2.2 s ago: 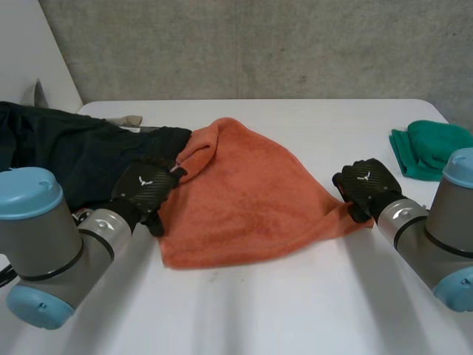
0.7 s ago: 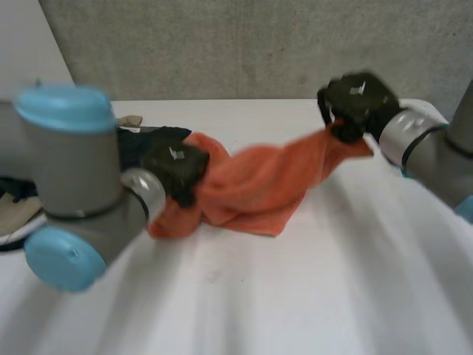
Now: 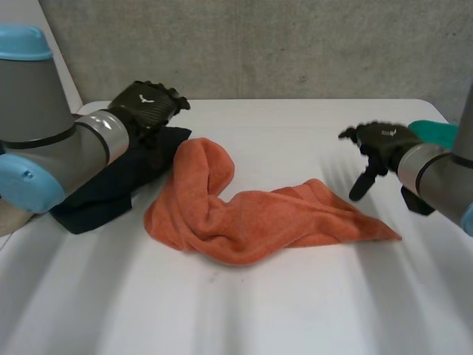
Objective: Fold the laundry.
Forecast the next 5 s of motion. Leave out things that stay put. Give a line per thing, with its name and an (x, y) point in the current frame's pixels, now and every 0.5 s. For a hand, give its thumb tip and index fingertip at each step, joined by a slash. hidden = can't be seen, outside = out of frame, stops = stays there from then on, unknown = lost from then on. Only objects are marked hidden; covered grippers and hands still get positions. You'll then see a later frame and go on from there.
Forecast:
orange towel: (248, 212) (241, 211) (276, 67) (269, 152) (255, 189) (253, 189) (255, 189) (270, 178) (293, 157) (293, 146) (295, 138)
black garment: (78, 160) (78, 160) (78, 160) (78, 160) (78, 160) (55, 133) (62, 140) (72, 150) stops
left robot hand: (156, 164)/(187, 106) (183, 166)/(202, 142) (157, 51)/(165, 39) (178, 196)/(189, 165) (130, 164)/(140, 145) (57, 112)/(62, 97) (93, 146)/(106, 120) (160, 190)/(178, 160) (183, 146)/(193, 126) (170, 124)/(183, 89) (215, 203)/(232, 155)
right robot hand: (354, 197)/(341, 136) (351, 208)/(342, 177) (389, 69)/(383, 56) (380, 166)/(371, 148) (375, 203)/(365, 183) (375, 204)/(364, 183) (378, 191)/(367, 169) (373, 142)/(361, 118) (373, 75)/(364, 50) (371, 57)/(364, 33) (358, 36)/(349, 15)

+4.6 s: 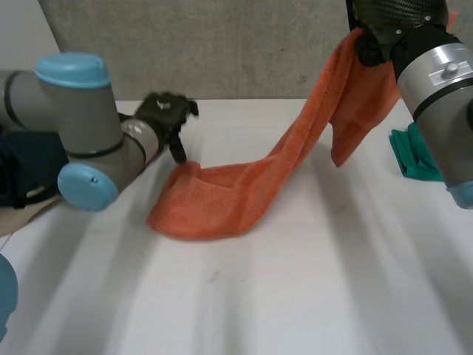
orange towel: (292, 143) (296, 137) (279, 124) (272, 147) (264, 170) (258, 188) (262, 175) (271, 168) (271, 153) (266, 127) (260, 101)
left robot hand: (181, 160)/(196, 113) (224, 214)/(242, 166) (183, 94)/(189, 72) (170, 126)/(184, 96) (157, 158)/(179, 120) (148, 181)/(177, 138) (166, 191)/(194, 156) (176, 195)/(198, 171) (157, 159)/(172, 140) (123, 107)/(135, 87) (90, 55)/(98, 34)
right robot hand: (362, 54)/(354, 30) (357, 32)/(347, 11) (369, 28)/(364, 9) (371, 105)/(363, 76) (372, 182)/(361, 143) (372, 236)/(360, 197) (367, 154)/(358, 128) (371, 109)/(360, 83) (387, 96)/(377, 71) (410, 73)/(403, 48) (432, 50)/(428, 26)

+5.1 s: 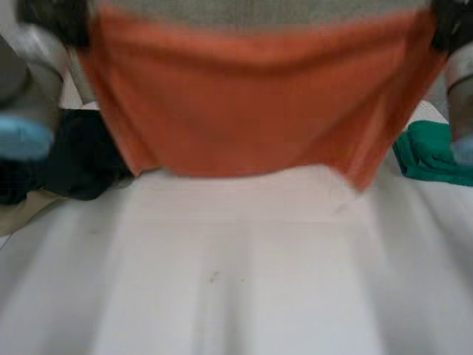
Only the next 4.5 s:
orange towel: (259, 96) (261, 122) (263, 148) (265, 175) (270, 185) (275, 195) (278, 164) (276, 39) (287, 181) (292, 237)
left robot hand: (84, 44)/(90, 24) (96, 96)/(105, 75) (109, 147)/(119, 126) (122, 199)/(134, 177) (118, 179)/(131, 159) (115, 160)/(127, 142) (112, 144)/(125, 128) outside (132, 198)/(144, 181) (101, 260)/(120, 240)
right robot hand: (437, 46)/(433, 21) (424, 97)/(419, 76) (411, 149)/(405, 131) (398, 200)/(390, 186) (416, 188)/(406, 173) (434, 176)/(421, 160) (448, 166)/(433, 149) outside (449, 186)/(438, 168) (472, 231)/(458, 208)

